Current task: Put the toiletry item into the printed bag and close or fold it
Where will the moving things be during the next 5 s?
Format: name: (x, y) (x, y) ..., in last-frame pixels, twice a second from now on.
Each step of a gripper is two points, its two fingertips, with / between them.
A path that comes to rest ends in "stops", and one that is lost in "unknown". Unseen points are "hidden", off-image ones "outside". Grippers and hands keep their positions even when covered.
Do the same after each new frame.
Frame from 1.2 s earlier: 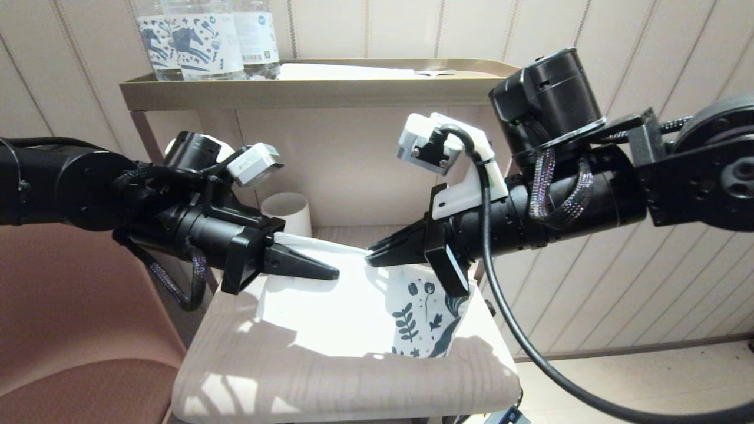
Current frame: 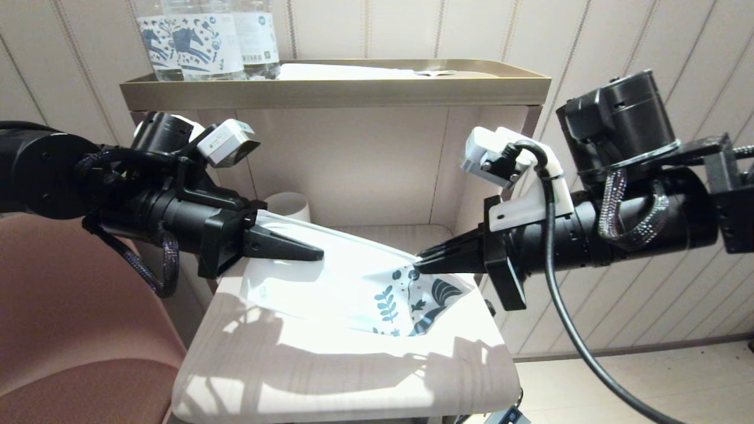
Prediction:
robot's left gripper: (316, 246)/(315, 247) (315, 246)/(315, 247) (316, 247)/(315, 248) (316, 247)/(316, 248) (316, 249)/(316, 250) (316, 250)/(316, 251) (317, 250)/(317, 251) (320, 252)/(320, 253) (326, 250)/(326, 250) (330, 250)/(330, 251) (335, 255)/(335, 255)
robot's right gripper: (428, 268)/(429, 265) (458, 279)/(458, 276) (461, 280)/(462, 277) (471, 281)/(472, 278) (468, 288)/(473, 264) (469, 279)/(470, 277) (474, 279)/(475, 277) (477, 288)/(482, 266) (486, 310)/(497, 265) (484, 308)/(496, 260) (486, 283)/(487, 281)

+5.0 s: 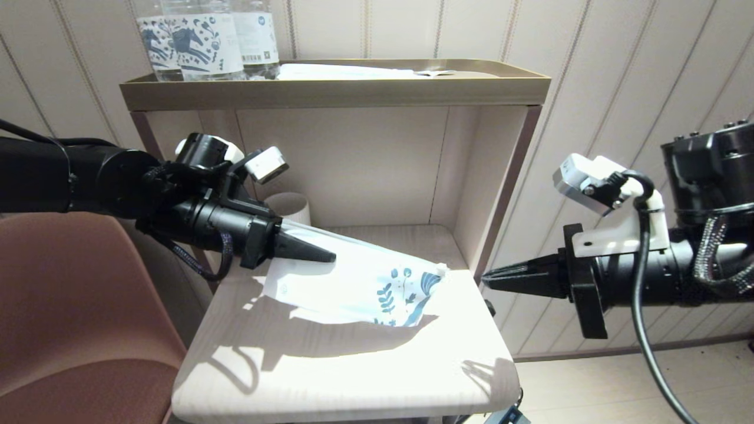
white pouch with blue print: (351, 278) (348, 281) (352, 252) (356, 262) (360, 272) stops
robot's left gripper: (335, 255)/(335, 255) (331, 258)/(331, 258) (344, 235)/(345, 235) (341, 235)/(352, 246) (307, 215)/(321, 227) (249, 270)/(249, 271) (88, 350)/(90, 351) outside outside outside outside
robot's right gripper: (486, 283)/(487, 281) (487, 277)/(487, 275) (486, 277)/(487, 275) (485, 277)/(485, 276) (485, 279)/(485, 277) (497, 283)/(498, 281) (649, 316)/(651, 314) outside outside stops

